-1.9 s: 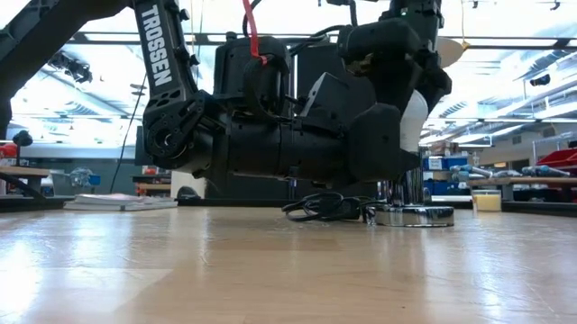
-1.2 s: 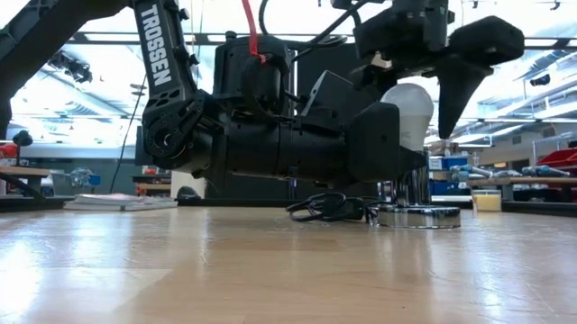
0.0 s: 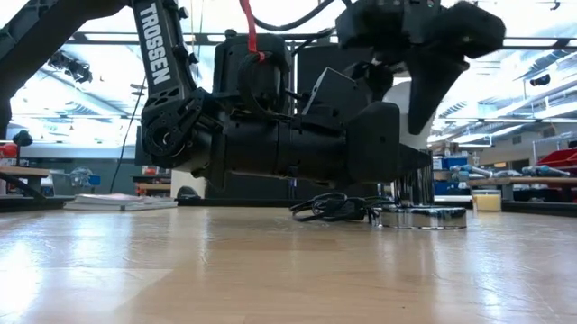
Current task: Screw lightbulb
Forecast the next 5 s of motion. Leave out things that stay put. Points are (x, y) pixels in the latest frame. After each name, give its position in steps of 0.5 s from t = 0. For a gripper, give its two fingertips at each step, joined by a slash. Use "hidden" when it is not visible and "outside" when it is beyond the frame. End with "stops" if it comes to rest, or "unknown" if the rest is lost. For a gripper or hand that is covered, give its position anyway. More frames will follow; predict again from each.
robot's right gripper: (414, 131)/(380, 137) (394, 130)/(406, 140) (409, 130)/(399, 141) (437, 129)/(379, 137) (433, 138)/(366, 135) (435, 144)/(379, 143) (435, 150)/(394, 152) (411, 146)/(405, 153) (403, 144)/(414, 154) (399, 121)/(408, 139) (406, 83)/(405, 100)

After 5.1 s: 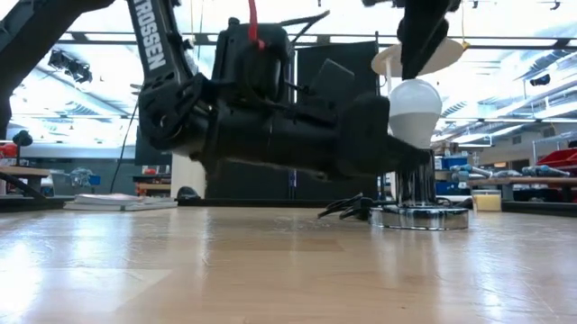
white lightbulb: (414, 112) (417, 112) (417, 112) (417, 112) (411, 112) (398, 112) (378, 112) (341, 112) stops
chrome lamp base with cord: (417, 199) (421, 199) (421, 199) (421, 199) (416, 199) (403, 199) (382, 199) (343, 198) stops
robot's left gripper: (401, 168)/(423, 164) (395, 163)/(415, 162) (332, 120)/(340, 109) (257, 79)/(259, 69) (280, 103)/(286, 95) (331, 142)/(342, 136) (332, 161)/(344, 158) (320, 171)/(336, 169) (326, 178)/(347, 176) (322, 168)/(339, 173) (314, 148)/(329, 152)
robot's right gripper: (406, 65)/(406, 85) (435, 28)/(430, 48) (466, 73)/(451, 87) (486, 81)/(462, 102) (490, 143)/(473, 156) (441, 164)/(440, 170) (402, 169)/(403, 176) (363, 177)/(365, 181) (378, 177)/(374, 187) (357, 173)/(356, 179) (340, 185)/(341, 188)

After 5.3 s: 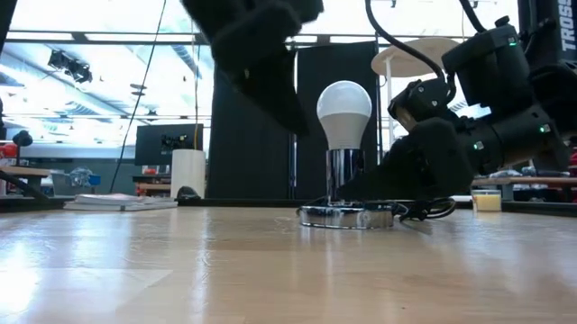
white lightbulb: (343, 113) (343, 114) (338, 115) (305, 110) (271, 106) (241, 109) (218, 112) stops
chrome lamp base with cord: (345, 198) (344, 198) (339, 198) (307, 189) (271, 185) (240, 191) (215, 196) stops
robot's left gripper: (299, 136)/(309, 142) (309, 73)/(314, 67) (316, 80)/(315, 64) (306, 84)/(302, 69) (266, 94)/(258, 91) (248, 58)/(244, 53) (224, 74)/(218, 70) (228, 95)/(213, 89) (228, 120)/(208, 111) (236, 126)/(214, 120) (224, 144)/(202, 140)
robot's right gripper: (339, 191)/(341, 192) (339, 193)/(341, 194) (338, 194)/(340, 194) (301, 187)/(304, 186) (266, 171)/(269, 171) (232, 191)/(235, 190) (213, 190)/(217, 191) stops

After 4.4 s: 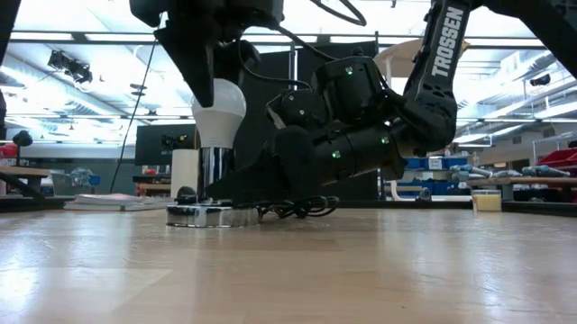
robot's left gripper: (235, 124)/(212, 117) (224, 144)/(202, 140) (225, 144)/(214, 141) (218, 142)/(241, 133) (224, 140)/(237, 129) (223, 128)/(200, 124) (246, 123)/(200, 126) (253, 133)/(201, 142) (267, 91)/(241, 95) (218, 88)/(199, 80) (204, 46)/(179, 46)

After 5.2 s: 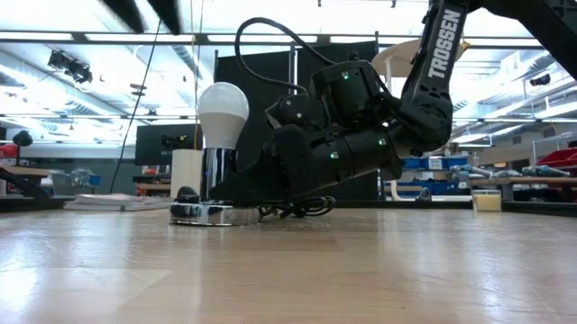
white lightbulb: (223, 114) (236, 120) (245, 121) (252, 121) (254, 122) (253, 122) (252, 122) (252, 122) (252, 122) (251, 122) (259, 121)
chrome lamp base with cord: (217, 195) (233, 196) (243, 196) (251, 196) (253, 196) (252, 196) (251, 196) (251, 196) (251, 196) (250, 196) (258, 196)
robot's left gripper: (184, 46)/(154, 47) (144, 69)/(112, 77) (108, 103)/(80, 105) (110, 131)/(96, 129) (166, 135)/(183, 142) (187, 193)/(207, 207) (194, 182)/(198, 196) (190, 164)/(185, 161) (201, 161)/(203, 155) (233, 179)/(243, 180) (257, 193)/(270, 197)
robot's right gripper: (216, 196)/(222, 199) (229, 197)/(237, 199) (244, 198)/(251, 200) (259, 199)/(263, 200) (266, 192)/(270, 195) (293, 158)/(295, 163) (309, 151)/(308, 157) (296, 116)/(297, 125) (280, 67)/(285, 85) (269, 53)/(274, 71) (273, 54)/(276, 74)

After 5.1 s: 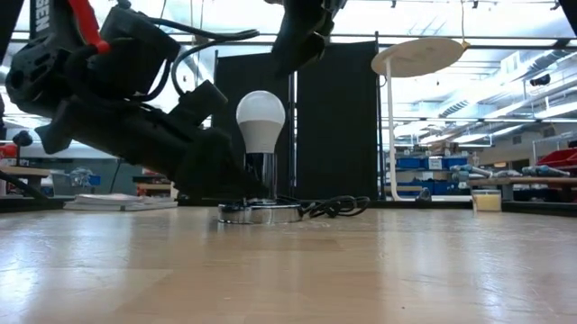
white lightbulb: (261, 121) (264, 117) (273, 116) (274, 114) (267, 116) (264, 117) (263, 117) (263, 117) (263, 117) (264, 117) (279, 114)
chrome lamp base with cord: (260, 196) (266, 196) (274, 197) (275, 197) (267, 197) (263, 197) (263, 197) (262, 197) (263, 197) (263, 197) (278, 196)
robot's left gripper: (260, 194)/(271, 197) (265, 184)/(280, 182) (282, 201)/(299, 203) (289, 191)/(306, 190) (278, 173)/(296, 170) (262, 176)/(276, 173) (263, 177)/(276, 174) (261, 185)/(273, 184) (263, 185)/(273, 183) (263, 185)/(273, 183) (274, 177)/(285, 175)
robot's right gripper: (273, 58)/(276, 77) (280, 60)/(281, 81) (281, 60)/(283, 82) (287, 62)/(288, 84) (287, 62)/(288, 84) (286, 62)/(287, 84) (285, 61)/(287, 84) (275, 64)/(290, 85) (259, 56)/(282, 79) (249, 43)/(276, 74) (251, 29)/(277, 64)

